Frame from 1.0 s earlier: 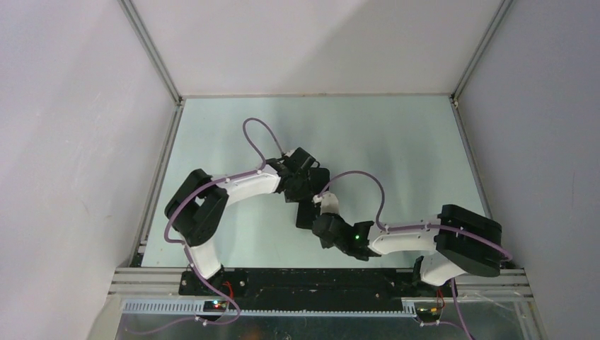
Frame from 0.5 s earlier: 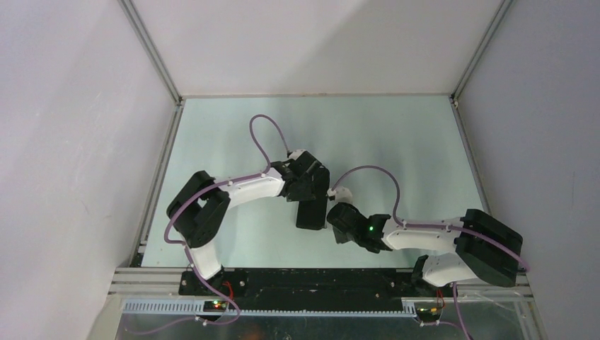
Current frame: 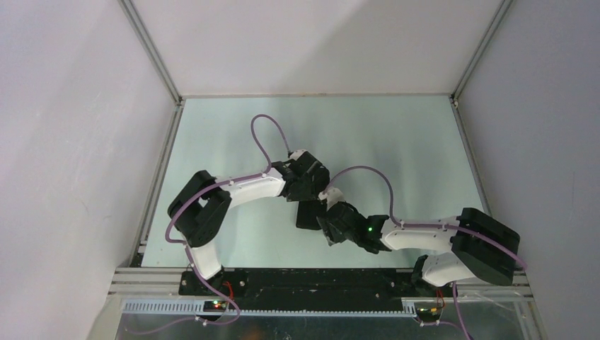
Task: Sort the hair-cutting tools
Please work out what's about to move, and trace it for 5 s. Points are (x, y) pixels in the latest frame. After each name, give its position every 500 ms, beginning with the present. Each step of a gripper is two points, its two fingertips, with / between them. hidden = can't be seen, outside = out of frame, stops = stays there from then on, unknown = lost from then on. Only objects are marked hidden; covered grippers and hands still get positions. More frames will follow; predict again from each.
black zippered tool case: (313, 198) (312, 198) (312, 198) (311, 197) (302, 197) (296, 197) (298, 198) (302, 198) (301, 196) (297, 194) (295, 194)
robot's left gripper: (298, 199)/(309, 198) (298, 199)/(309, 198) (300, 198)/(310, 198) (289, 198)/(304, 198) (262, 225)/(278, 216) (278, 226)/(287, 217) (285, 220)/(285, 220) (280, 214)/(280, 214) (264, 185)/(267, 183) (269, 205)/(278, 199) (289, 212)/(298, 206)
robot's right gripper: (325, 232)/(337, 225) (320, 227)/(322, 225) (329, 223)/(329, 223) (327, 222)/(327, 222) (303, 224)/(303, 224) (296, 225)/(296, 225) (300, 226)/(300, 226) (330, 201)/(330, 201) (330, 207)/(330, 207) (314, 219)/(314, 219) (303, 222)/(303, 222)

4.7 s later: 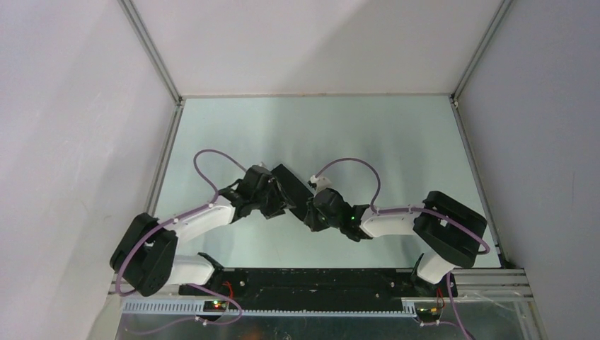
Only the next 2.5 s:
black zippered tool case: (294, 194) (295, 193) (298, 193) (301, 195) (307, 196) (308, 195)
robot's left gripper: (284, 211)/(293, 205) (296, 209)/(297, 208) (296, 207)/(296, 207) (297, 213)/(297, 213) (259, 200)/(282, 194) (177, 184)/(204, 170)
robot's right gripper: (305, 221)/(305, 221) (303, 222)/(303, 222) (321, 216)/(321, 216) (330, 211)/(330, 211) (352, 193)/(370, 192) (423, 171)/(453, 180)

